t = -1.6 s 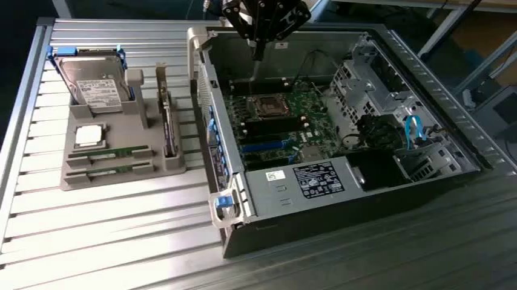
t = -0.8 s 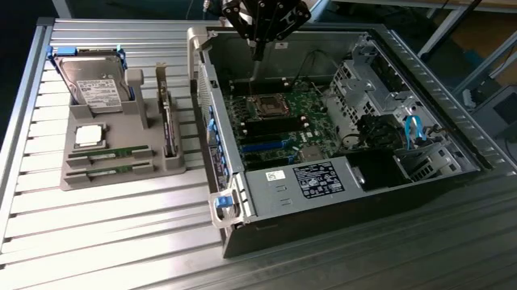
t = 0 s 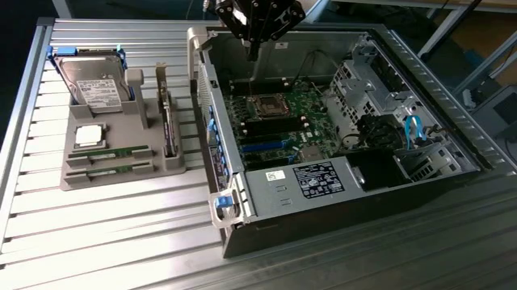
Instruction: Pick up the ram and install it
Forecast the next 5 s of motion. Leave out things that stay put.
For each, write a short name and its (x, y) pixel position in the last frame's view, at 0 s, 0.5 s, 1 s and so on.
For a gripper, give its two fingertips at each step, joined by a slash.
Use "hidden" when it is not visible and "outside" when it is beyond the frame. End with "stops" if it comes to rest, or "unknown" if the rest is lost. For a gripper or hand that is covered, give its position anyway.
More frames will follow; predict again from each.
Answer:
black robot gripper: (250, 60)/(254, 60) (243, 61)/(247, 61) (236, 61)/(240, 61) (227, 61)/(231, 61) (219, 61)/(223, 61) (211, 62)/(215, 62) (204, 62)/(208, 62) (194, 62)/(198, 62) (185, 63)/(189, 63) (176, 63)/(180, 63) (166, 63)/(170, 63)

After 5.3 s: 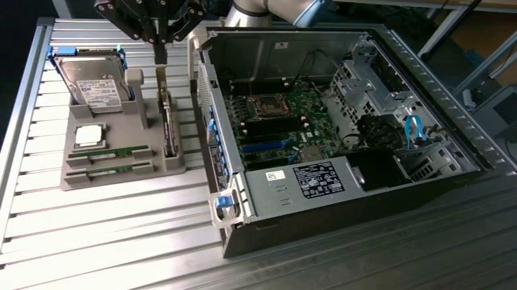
black robot gripper: (159, 64)/(163, 64) (150, 64)/(154, 64) (140, 65)/(144, 65) (128, 65)/(133, 65) (116, 66)/(120, 65) (105, 66)/(110, 66) (94, 67)/(99, 66) (86, 67)/(90, 67) stops

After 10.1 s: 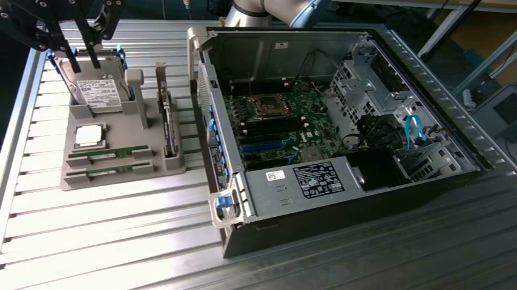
black robot gripper: (78, 72)/(98, 68) (78, 73)/(97, 67) (78, 74)/(96, 67) (78, 74)/(95, 66) (78, 74)/(94, 66) (78, 75)/(92, 65) (78, 75)/(90, 65) (78, 76)/(88, 64) (78, 76)/(86, 64) (78, 76)/(83, 65) (78, 77)/(81, 65)

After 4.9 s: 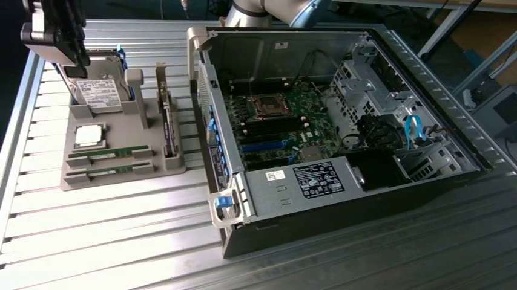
black robot gripper: (78, 77)/(82, 65) (78, 77)/(81, 66) (78, 77)/(80, 66) (79, 79)/(81, 68) (81, 83)/(82, 71) (84, 89)/(85, 78) (87, 95)/(88, 84) (90, 101)/(90, 89) (92, 105)/(92, 94) (94, 110)/(94, 99) (96, 115)/(96, 104)

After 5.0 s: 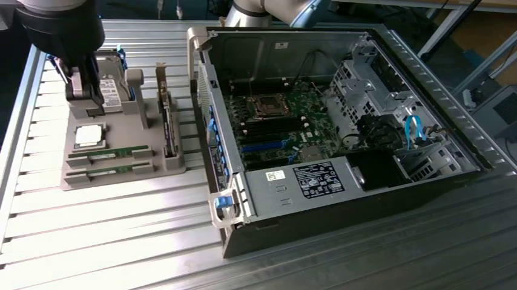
black robot gripper: (96, 115)/(96, 104) (98, 119)/(98, 108) (100, 124)/(100, 112) (102, 128)/(101, 117) (104, 131)/(103, 120) (105, 134)/(105, 123) (107, 137)/(106, 126) (108, 140)/(107, 128) (108, 141)/(107, 130) stops

